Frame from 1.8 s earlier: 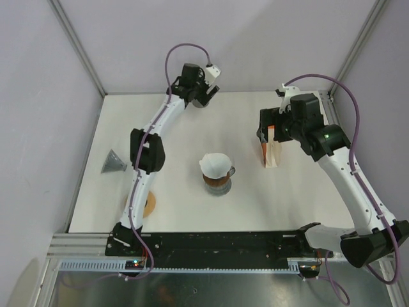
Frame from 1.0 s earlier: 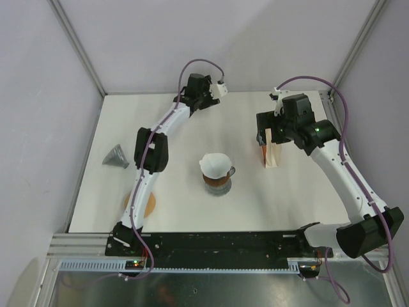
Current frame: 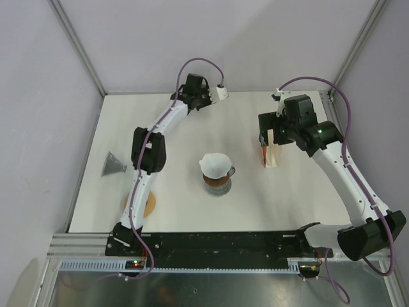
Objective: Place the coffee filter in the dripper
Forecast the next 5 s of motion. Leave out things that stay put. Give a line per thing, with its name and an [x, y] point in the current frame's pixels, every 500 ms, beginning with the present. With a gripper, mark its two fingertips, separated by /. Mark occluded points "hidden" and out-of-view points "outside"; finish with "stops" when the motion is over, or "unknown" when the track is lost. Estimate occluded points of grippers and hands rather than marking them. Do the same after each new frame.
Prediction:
glass carafe: hidden [197, 106] [188, 138] [181, 166] [182, 175] stops
wooden ring holder: [139, 203] [139, 203] [139, 203] [139, 203] [139, 203] [139, 203] [139, 203] [139, 203] [140, 202] [142, 199] [143, 196]
robot's left gripper: [206, 101]/[206, 101] [198, 98]/[198, 98] [180, 137]/[180, 137] [183, 170]/[183, 170] [183, 177]/[183, 177] [184, 170]/[186, 178] [157, 143]/[168, 159] [130, 183]/[141, 194] [135, 189]/[142, 201] [137, 185]/[143, 198] [142, 189]/[142, 189]
robot's right gripper: [261, 139]/[284, 134] [261, 139]/[285, 134] [246, 146]/[268, 139] [233, 154]/[254, 144] [233, 156]/[255, 145] [233, 157]/[256, 146] [235, 159]/[257, 149] [244, 164]/[266, 152] [251, 167]/[272, 155] stops

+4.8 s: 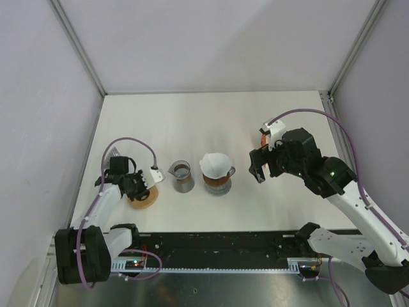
wooden ring holder: [142, 195] [143, 197] [143, 198] [143, 198] [143, 196] [144, 183] [159, 161] [177, 168] [179, 169] stops
robot's left gripper: [141, 190]/[142, 192] [139, 177]/[139, 177] [136, 176]/[147, 193] [137, 175]/[145, 192] [142, 186]/[146, 195] [140, 174]/[144, 179] [155, 149]/[159, 156] [177, 157]/[179, 164] [177, 159]/[180, 166] [179, 157]/[181, 165] [178, 150]/[183, 164]
robot's right gripper: [250, 169]/[271, 156] [244, 167]/[264, 155] [243, 167]/[263, 155] [243, 168]/[263, 155] [243, 168]/[263, 156] [243, 168]/[263, 156] [242, 169]/[261, 156] [244, 170]/[264, 157] [245, 171]/[265, 159] stops

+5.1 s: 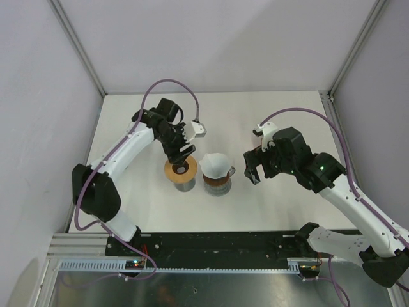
ribbed glass cone dripper: hidden [114, 162] [114, 162] [114, 162] [111, 159] [131, 147] [173, 143] [181, 153] [181, 152] [182, 150] [181, 155]
robot's left gripper: [178, 149]/[183, 164] [141, 140]/[155, 152] [108, 150]/[126, 157] [99, 155]/[117, 159] [115, 160]/[118, 160] [133, 151]/[133, 151] [173, 152]/[173, 152] [179, 169]/[179, 169] [177, 167]/[177, 167] [170, 140]/[176, 164] [135, 110]/[157, 120]
robot's right gripper: [246, 173]/[265, 161] [246, 173]/[265, 161] [245, 173]/[265, 161] [243, 174]/[263, 161] [244, 174]/[263, 161] [243, 172]/[263, 160] [218, 129]/[240, 122] [181, 133]/[196, 127] [181, 148]/[182, 148] [184, 142]/[184, 142] [184, 144]/[184, 144]

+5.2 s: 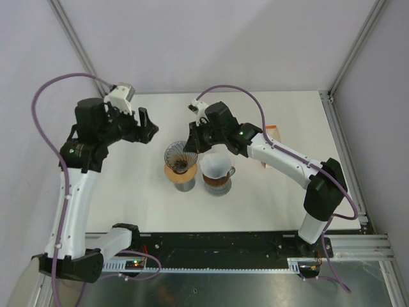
robot's left gripper: [139, 122]/[158, 127] [157, 147]/[169, 151] [161, 154]/[170, 158] [166, 160]/[169, 161] [169, 157]/[170, 158] [170, 156]/[171, 156] [169, 155]/[170, 155] [169, 156]/[170, 157] [164, 156]/[170, 158] [158, 145]/[171, 151] [142, 131]/[160, 139]
robot's right gripper: [185, 149]/[185, 149] [182, 149]/[182, 149] [180, 153]/[181, 153] [181, 155]/[181, 154] [182, 152]/[182, 152] [182, 152]/[182, 152] [182, 152]/[182, 152] [180, 157]/[185, 154] [177, 152]/[187, 146] [191, 135]/[209, 124] [274, 130]/[280, 130]

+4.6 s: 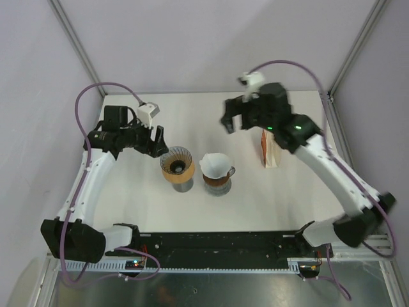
white paper coffee filter: [272, 150] [272, 150] [272, 150] [272, 150] [269, 137] [216, 121] [192, 115] [187, 113] [184, 115] [183, 128] [184, 144]
robot's left gripper: [154, 142]/[168, 150] [141, 132]/[159, 139] [140, 134]/[158, 141] [140, 134]/[158, 141] [143, 133]/[160, 141] [158, 114]/[174, 129] [171, 111]/[190, 127] [166, 108]/[180, 118] [172, 110]/[172, 110] [180, 128]/[180, 128] [181, 140]/[181, 140]
robot's right gripper: [221, 120]/[243, 111] [275, 141]/[282, 140] [271, 145]/[277, 144] [273, 145]/[273, 145] [282, 127]/[282, 127] [215, 118]/[215, 118] [188, 108]/[188, 108] [189, 112]/[189, 112] [190, 113]/[190, 113] [197, 150]/[207, 130] [194, 178]/[185, 156]

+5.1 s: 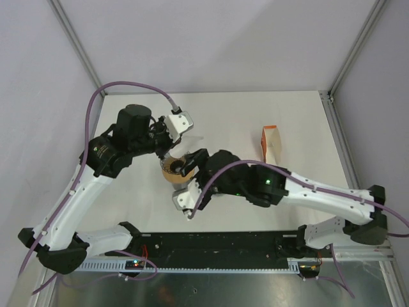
white paper coffee filter: [184, 146] [184, 148] [182, 145] [177, 147] [172, 153] [172, 160] [174, 163] stops
robot's left gripper: [181, 141]/[181, 141] [180, 145]/[180, 145] [176, 139]/[176, 139] [167, 136]/[167, 136] [165, 143]/[165, 143] [167, 150]/[167, 150] [170, 153]/[170, 153] [165, 144]/[174, 158] [140, 124]/[158, 139] [114, 127]/[137, 133] [115, 128]/[138, 134]
robot's right gripper: [194, 178]/[185, 157] [195, 166]/[184, 149] [195, 151]/[195, 151] [185, 157]/[185, 157] [180, 166]/[180, 166] [183, 170]/[183, 170] [186, 174]/[184, 168] [185, 177]/[181, 162] [182, 168]/[181, 164] [172, 157]/[172, 157] [176, 168]/[176, 168]

